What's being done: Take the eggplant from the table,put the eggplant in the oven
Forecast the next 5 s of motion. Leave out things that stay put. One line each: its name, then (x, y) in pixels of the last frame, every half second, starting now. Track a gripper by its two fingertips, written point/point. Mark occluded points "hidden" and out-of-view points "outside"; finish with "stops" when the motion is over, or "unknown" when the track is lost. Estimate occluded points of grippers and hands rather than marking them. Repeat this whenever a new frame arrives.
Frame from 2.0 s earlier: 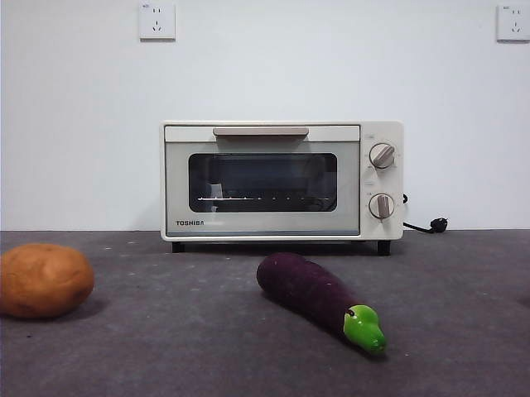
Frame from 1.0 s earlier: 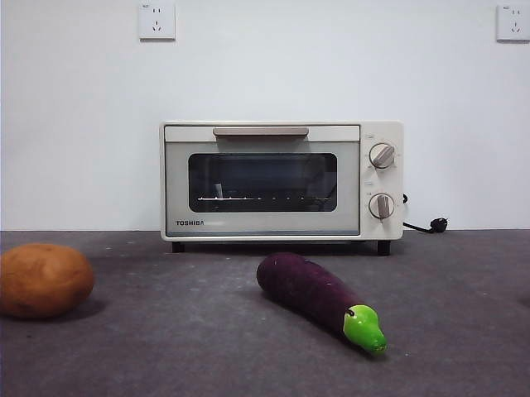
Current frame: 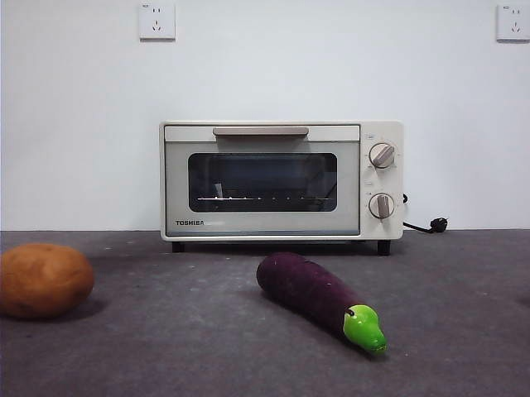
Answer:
left gripper: outside outside outside outside outside (215, 55)/(218, 51) (232, 99)/(234, 96) (246, 126)/(248, 124) (247, 127)/(249, 124) (255, 127)/(258, 125) (288, 141)/(290, 137)

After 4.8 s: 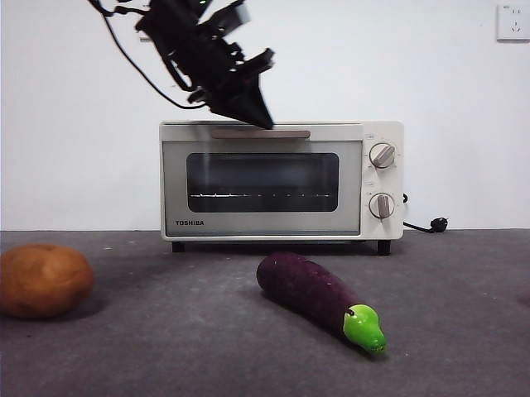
oven door with glass window: (263, 180) (262, 192) (262, 224) (262, 243) stops
left gripper: (271, 129)/(273, 126) (316, 160)/(319, 155) (329, 169)/(332, 164) (336, 175)/(340, 170) (310, 110)/(313, 105) (274, 20)/(277, 16) outside outside outside outside outside

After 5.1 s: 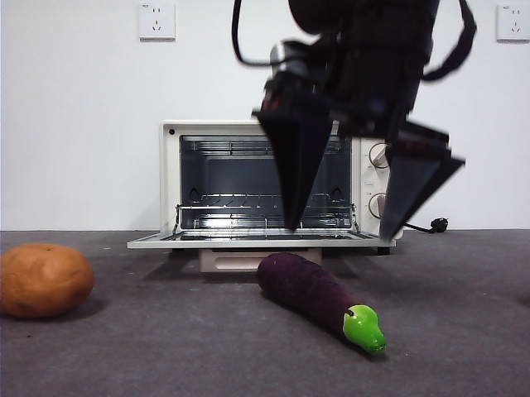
purple eggplant: (319, 300) (319, 300) (316, 302) (304, 299) (283, 218) (288, 179) (275, 164) (282, 174) (292, 186) (295, 190) (295, 190)
right gripper: (291, 231)/(384, 241) (284, 293)/(385, 301) (314, 304)/(361, 306) (311, 305)/(345, 303) (292, 221)/(324, 224) (292, 182)/(318, 189) (275, 168)/(295, 176) (276, 179)/(294, 186) (281, 189)/(308, 198) (270, 186)/(317, 204) (279, 146)/(332, 170)

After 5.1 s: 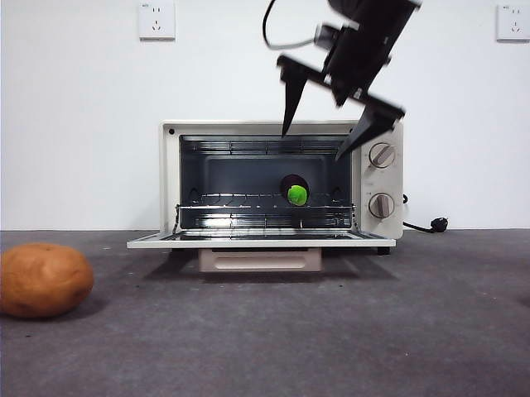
left gripper: outside outside outside outside outside outside (87, 12)/(90, 7) (86, 87)/(89, 83) (75, 192)/(78, 187) (93, 253)/(97, 249) (124, 272)/(127, 267)
right gripper: (282, 136)/(335, 161) (303, 0)/(349, 32) outside outside outside outside outside outside outside outside outside

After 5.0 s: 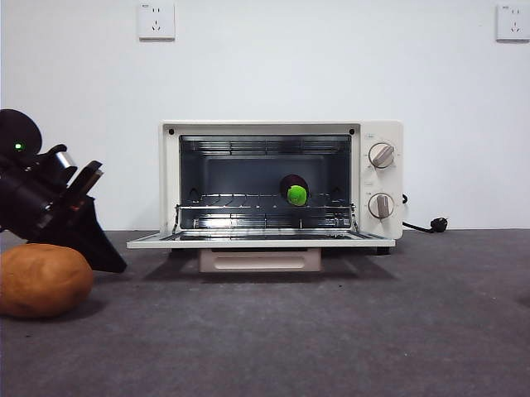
purple eggplant: (295, 190) (295, 190) (296, 188) (295, 184) (294, 179) (292, 180) (290, 184) stops
oven door with glass window: (262, 241) (262, 241) (263, 235) (263, 218) (262, 200) (262, 186) (262, 180) stops
left gripper: (123, 272)/(127, 267) (141, 275)/(144, 269) (149, 261)/(152, 255) (156, 236)/(159, 231) (165, 206)/(166, 202) (175, 169)/(176, 165) (181, 145)/(183, 141) (184, 138)/(185, 134) (180, 82)/(182, 78) outside outside

